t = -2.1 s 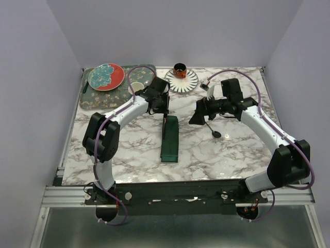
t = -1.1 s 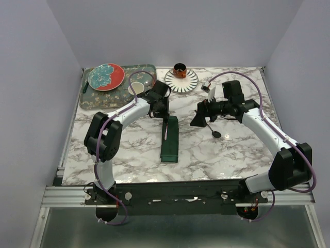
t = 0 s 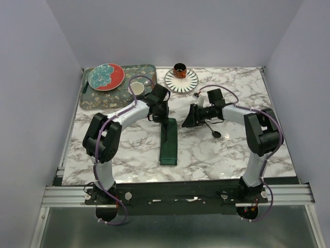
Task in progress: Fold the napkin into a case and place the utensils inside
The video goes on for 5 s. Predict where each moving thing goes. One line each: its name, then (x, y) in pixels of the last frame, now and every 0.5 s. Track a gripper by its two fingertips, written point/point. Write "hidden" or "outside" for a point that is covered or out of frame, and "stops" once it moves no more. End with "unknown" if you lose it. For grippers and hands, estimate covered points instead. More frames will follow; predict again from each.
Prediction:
robot's left gripper: (167, 123)/(167, 123) (168, 124)/(168, 124) (169, 124)/(169, 124) (168, 125)/(168, 125) (167, 125)/(167, 125) (167, 125)/(167, 125) (167, 125)/(167, 125) (165, 129)/(165, 129) (164, 130)/(164, 130) (164, 131)/(164, 131) (162, 132)/(164, 132)
robot's right gripper: (182, 125)/(186, 126) (177, 118)/(181, 120) (173, 118)/(176, 119) (173, 117)/(173, 117) (171, 116)/(175, 119) (171, 121)/(173, 123) (172, 123)/(172, 123) (172, 123)/(172, 123) (172, 120)/(172, 120) (172, 120)/(172, 120) (171, 117)/(172, 118)

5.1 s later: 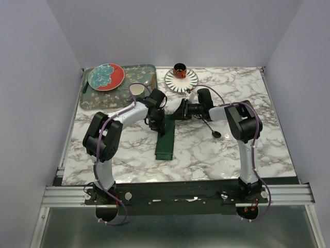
robot's left gripper: (161, 132)/(165, 131) (161, 120)/(166, 120) (176, 96)/(180, 103) (190, 97)/(192, 105) (186, 100)/(188, 108) (189, 104)/(189, 112) (189, 105)/(189, 113) (196, 110)/(196, 118) (211, 117)/(209, 125) (211, 127)/(209, 132) (208, 130)/(207, 133)
robot's right gripper: (171, 117)/(172, 118) (175, 114)/(179, 114) (212, 118)/(219, 118) (218, 139)/(224, 141) (221, 138)/(221, 138) (220, 131)/(225, 135) (220, 129)/(222, 131) (223, 124)/(223, 124) (225, 130)/(225, 130) (222, 132)/(222, 132) (220, 133)/(220, 133)

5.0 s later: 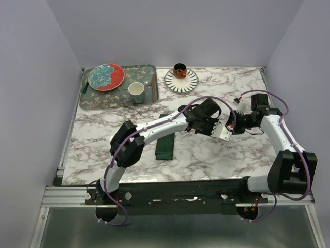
black spoon: hidden hidden (171, 111) (169, 110) (168, 114) (168, 119) (167, 126) (167, 129) stops
robot's left gripper: (208, 130)/(207, 133) (205, 129)/(205, 129) (173, 97)/(173, 97) (169, 98)/(169, 98) (169, 100)/(169, 100) (168, 110)/(168, 110) (169, 117)/(169, 117) (169, 124)/(169, 124) (169, 127)/(169, 127) (169, 121)/(171, 121) (159, 72)/(176, 78)
robot's right gripper: (220, 133)/(220, 133) (215, 128)/(223, 131) (214, 116)/(222, 120) (214, 115)/(221, 119) (214, 116)/(221, 120) (213, 116)/(221, 120) (213, 118)/(220, 122) (213, 122)/(220, 125) (213, 123)/(220, 127) (213, 123)/(221, 127) (219, 102)/(229, 100)

